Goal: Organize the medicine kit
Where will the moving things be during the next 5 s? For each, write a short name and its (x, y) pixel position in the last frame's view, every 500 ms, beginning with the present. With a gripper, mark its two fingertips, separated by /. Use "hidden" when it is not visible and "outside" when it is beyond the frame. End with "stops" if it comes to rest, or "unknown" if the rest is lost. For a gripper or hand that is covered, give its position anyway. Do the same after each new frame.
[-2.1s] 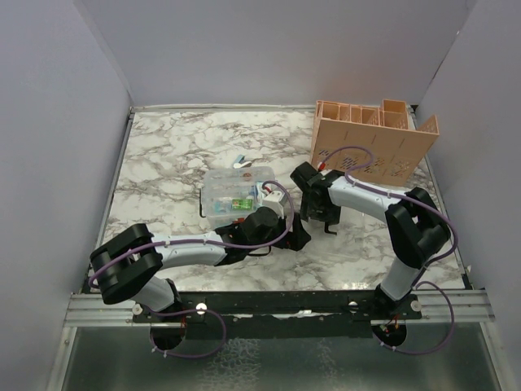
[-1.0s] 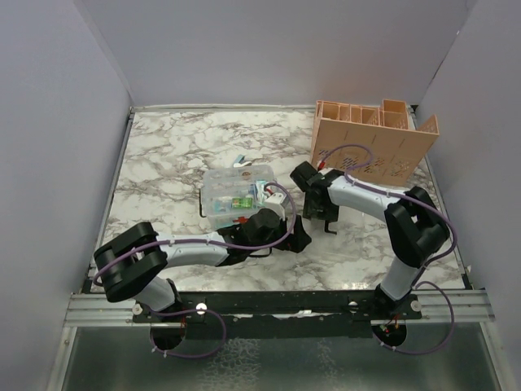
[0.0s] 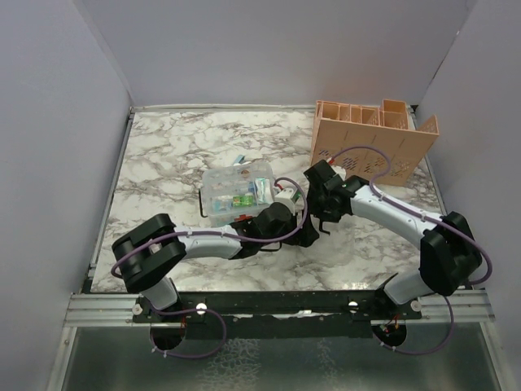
clear lid with black handle: (324, 223) (323, 223) (322, 220) (323, 208) (285, 156) (253, 109) (253, 93) (249, 102) (243, 128) (243, 171) (239, 177)
robot's left gripper: (298, 230)/(318, 234) (304, 232)/(314, 234) (306, 227)/(313, 229) (304, 212)/(310, 213) (266, 171)/(271, 169) (237, 130)/(240, 125) (241, 115)/(243, 110) (242, 114)/(245, 109) (228, 148)/(248, 133) (203, 186)/(232, 179) (183, 168)/(217, 160)
robot's right gripper: (307, 215)/(322, 218) (306, 213)/(321, 218) (305, 204)/(330, 214) (317, 172)/(338, 185) (318, 154)/(335, 164) (282, 135)/(289, 151) (277, 115)/(273, 130) (275, 118)/(273, 124) (268, 135)/(268, 140) (262, 154)/(264, 158) (255, 149)/(257, 151)

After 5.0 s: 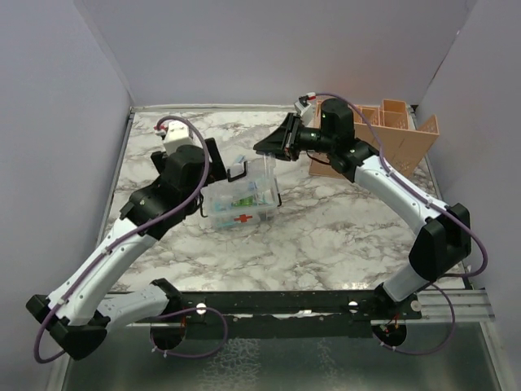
clear lid with black handle: (239, 177) (234, 174) (228, 178) (231, 180) (234, 178) (237, 176) (240, 178) (243, 179) (245, 180) (246, 183) (247, 186)
orange compartment organizer: (370, 143) (370, 143) (370, 143) (370, 143) (370, 143) (370, 143) (370, 143) (370, 143) (372, 142) (378, 139) (383, 136)
robot's left gripper: (182, 167)/(216, 159) (153, 157)/(180, 140) (170, 180)/(190, 162) (184, 190)/(202, 173) (187, 197)/(205, 181) (179, 189)/(198, 173) (190, 186)/(204, 174) (199, 187)/(208, 178) (207, 186)/(213, 180) stops
robot's right gripper: (255, 148)/(257, 151) (246, 152)/(247, 155) (240, 154)/(241, 157) (252, 160)/(253, 163) (256, 160)/(257, 163) (251, 157)/(251, 159) (260, 158)/(260, 160) (263, 157)/(263, 159) (268, 156)/(268, 163) (273, 159)/(278, 170) (285, 164)/(295, 173)

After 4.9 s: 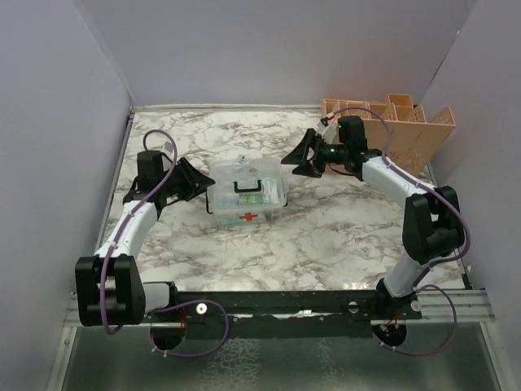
robot's left gripper: (207, 187)/(213, 182) (205, 192)/(213, 186) (203, 196)/(214, 186) (205, 193)/(213, 187) (200, 184)/(215, 175) (205, 182)/(216, 176) (211, 180)/(219, 176) (208, 182)/(222, 176) (197, 162)/(221, 159) (229, 168)/(254, 178) (235, 170)/(258, 186)
robot's right gripper: (284, 161)/(293, 171) (284, 169)/(297, 175) (281, 178)/(293, 180) (281, 179)/(289, 180) (281, 184)/(295, 188) (276, 182)/(287, 186) (280, 188)/(285, 190) (282, 189)/(292, 194) (289, 183)/(302, 194) (289, 181)/(297, 197) (286, 181)/(291, 198)

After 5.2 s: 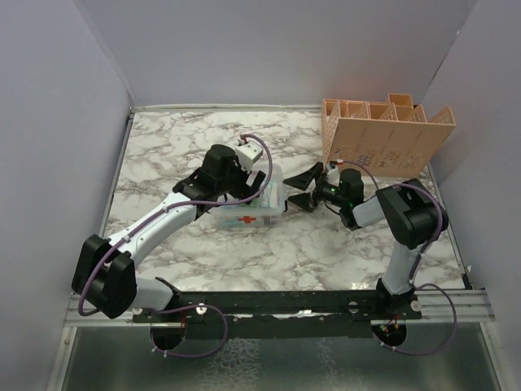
robot's left gripper: (236, 172)/(258, 189) (235, 174)/(257, 191) (235, 174)/(256, 191) (235, 175)/(256, 191) (235, 175)/(256, 190) (234, 174)/(255, 188) (234, 174)/(255, 188) (234, 174)/(255, 188) (206, 142)/(237, 147) (168, 180)/(191, 167) (187, 203)/(198, 183)
robot's right gripper: (284, 182)/(288, 198) (284, 179)/(285, 195) (284, 178)/(287, 192) (282, 179)/(286, 190) (277, 176)/(283, 183) (272, 176)/(279, 179) (272, 177)/(279, 178) (270, 179)/(278, 179) (258, 163)/(277, 163) (230, 165)/(251, 158) (212, 191)/(231, 175)

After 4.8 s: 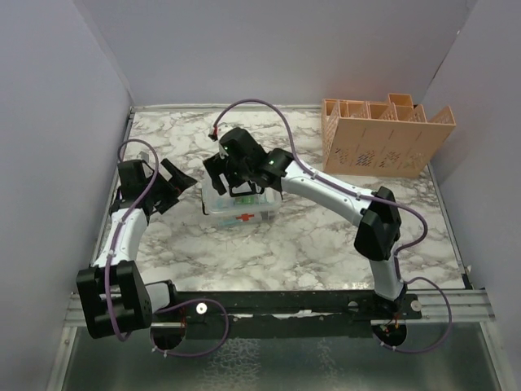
robot's left gripper: (179, 198)/(195, 180) (194, 206)/(199, 184) (200, 212)/(197, 188) (205, 208)/(194, 184) (206, 205)/(197, 181) (202, 198)/(202, 175) (204, 205)/(208, 186) (205, 203)/(210, 193) (201, 205)/(209, 194) (203, 201)/(209, 195) (203, 201)/(209, 195)
robot's right gripper: (215, 185)/(235, 172) (216, 196)/(233, 179) (216, 196)/(233, 180) (215, 197)/(232, 181) (215, 196)/(232, 182) (216, 195)/(233, 182) (216, 194)/(232, 183) (220, 190)/(232, 182) stops

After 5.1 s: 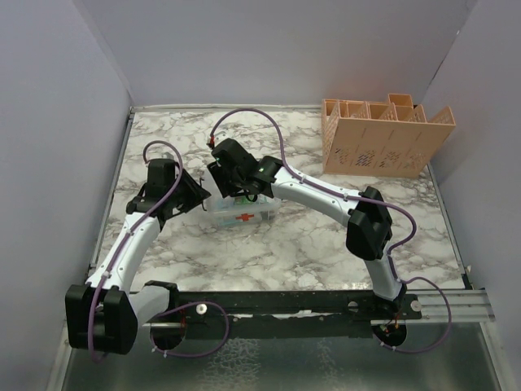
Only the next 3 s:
robot's left gripper: (203, 200)/(209, 195) (202, 199)/(208, 195) (203, 194)/(207, 192) (193, 195)/(206, 188) (172, 171)/(202, 165) (146, 160)/(181, 157) (135, 175)/(172, 171)
robot's right gripper: (221, 189)/(232, 182) (221, 189)/(232, 182) (223, 186)/(234, 180) (230, 182)/(242, 177) (273, 163)/(295, 158) (334, 163)/(369, 163) (380, 173)/(414, 179)

